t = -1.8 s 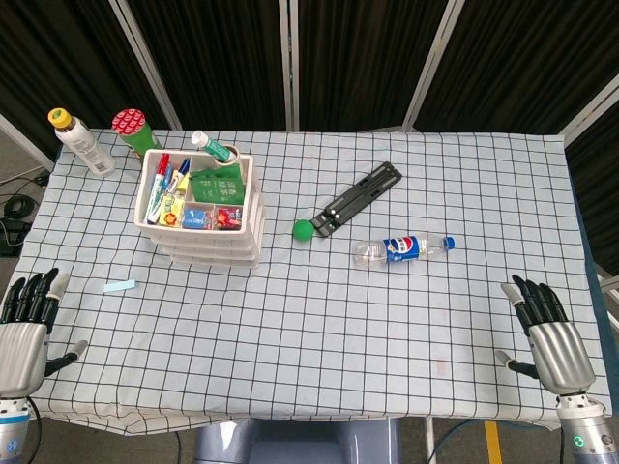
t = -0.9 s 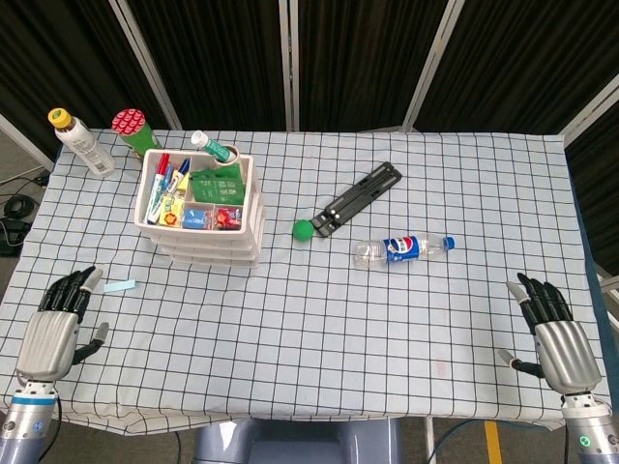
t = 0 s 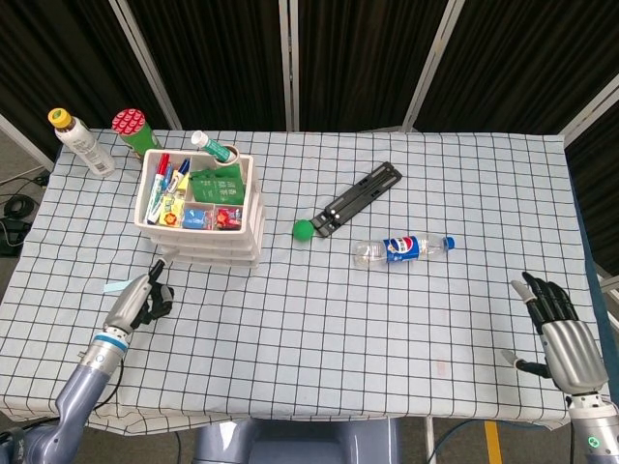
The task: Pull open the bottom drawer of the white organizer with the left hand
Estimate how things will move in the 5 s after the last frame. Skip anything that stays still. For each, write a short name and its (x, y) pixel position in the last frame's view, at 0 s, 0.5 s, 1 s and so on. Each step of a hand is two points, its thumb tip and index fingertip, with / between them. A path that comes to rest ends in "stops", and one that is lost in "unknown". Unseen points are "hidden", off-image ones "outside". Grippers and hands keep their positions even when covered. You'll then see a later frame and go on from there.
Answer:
left robot hand: (165, 287)/(177, 251) (181, 288)/(192, 255) (192, 287)/(206, 256) (201, 284)/(215, 255) (207, 283)/(220, 256) (210, 286)/(224, 261) (205, 296)/(228, 290) (191, 299)/(214, 277) (192, 298)/(212, 272) (195, 293)/(208, 264) (200, 291)/(214, 263)

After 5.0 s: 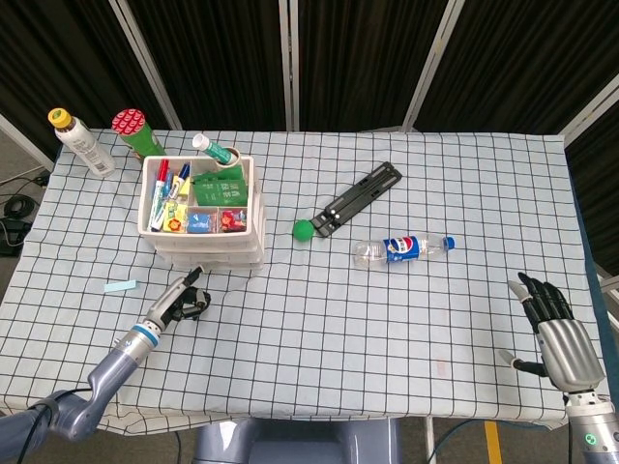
clear plastic drawer: (215, 241) (215, 241) (215, 241) (215, 242) (216, 246) (215, 259) (215, 259) (215, 259) (215, 259) (215, 259) (214, 271)
blue binder clip: hidden hidden hidden hidden hidden (214, 265) (214, 265) (214, 265) (214, 265) (214, 265) (214, 279)
left robot hand: (200, 291)/(214, 263) (203, 288)/(218, 261) (206, 286)/(223, 260) (209, 287)/(228, 263) (210, 294)/(230, 271) (202, 308)/(225, 289) (179, 315)/(203, 289) (159, 312)/(180, 276) (151, 305)/(171, 268) (158, 301)/(175, 271) (164, 301)/(180, 290)

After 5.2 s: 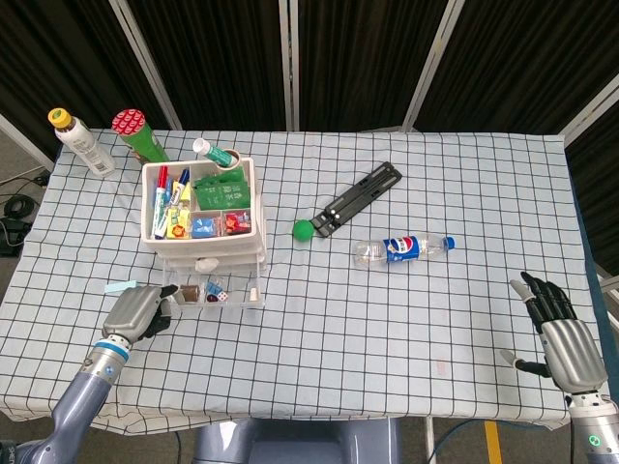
left robot hand: (166, 301)/(183, 302) (167, 304)/(186, 306) (161, 306)/(185, 288) (155, 310)/(177, 278) (152, 315)/(169, 272) (163, 307)/(183, 270) (183, 299)/(209, 265) (197, 298)/(219, 271) (207, 298)/(225, 277) (212, 299)/(228, 281) (214, 300)/(227, 286)
right robot hand: (501, 350)/(511, 280) (501, 350)/(511, 280) (501, 350)/(510, 281) (500, 351)/(510, 281) (500, 351)/(510, 281) (501, 350)/(511, 280) (502, 349)/(514, 279) (504, 347)/(518, 277) (508, 345)/(523, 274) (510, 343)/(526, 272) (511, 343)/(527, 271)

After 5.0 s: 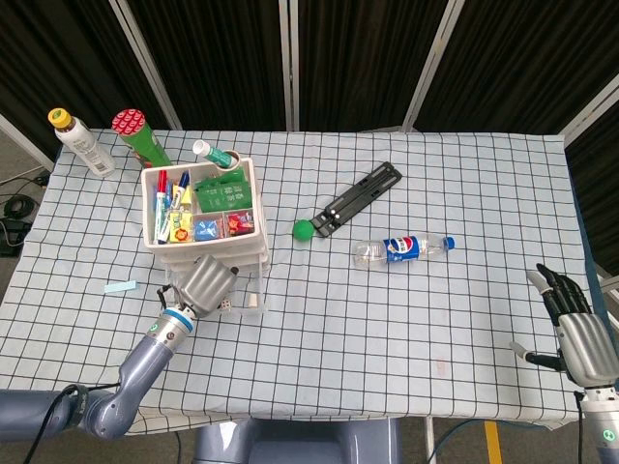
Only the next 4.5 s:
blue binder clip: hidden hidden hidden hidden hidden hidden (158, 286) (120, 280) (110, 279) (106, 278)
left robot hand: (214, 300)/(227, 286) (215, 300)/(226, 289) (215, 300)/(221, 291) (214, 299)/(220, 291) (212, 298)/(219, 290) (196, 294)/(207, 286) (153, 291)/(161, 282) (114, 286)/(122, 276) (108, 289)/(118, 258) (95, 302)/(86, 249)
right robot hand: (511, 343)/(527, 271) (510, 343)/(526, 272) (510, 343)/(526, 272) (509, 344)/(525, 272) (509, 344)/(524, 273) (507, 345)/(523, 274) (506, 346)/(521, 276) (504, 347)/(518, 277) (505, 347)/(518, 277) (500, 348)/(511, 279)

